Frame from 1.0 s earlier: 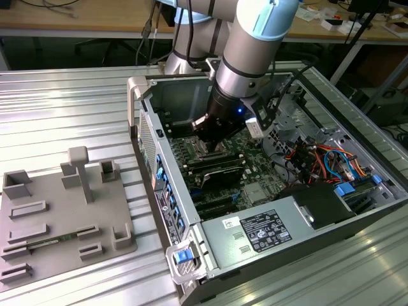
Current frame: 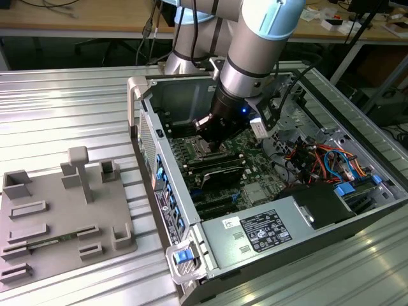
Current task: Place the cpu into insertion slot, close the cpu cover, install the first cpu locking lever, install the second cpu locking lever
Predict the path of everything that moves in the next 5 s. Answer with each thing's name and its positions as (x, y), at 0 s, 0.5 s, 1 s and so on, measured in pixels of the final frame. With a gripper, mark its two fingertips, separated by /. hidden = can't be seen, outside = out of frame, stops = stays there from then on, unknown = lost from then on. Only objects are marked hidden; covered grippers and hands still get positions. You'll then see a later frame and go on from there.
gripper: (216, 147)/(215, 147) (215, 148)/(214, 148) (212, 150)/(211, 150) (209, 151)/(209, 151) (209, 151)/(209, 151) (209, 152)/(208, 152) (209, 152)/(208, 152) (209, 152)/(208, 152) (208, 154)/(208, 154) stops

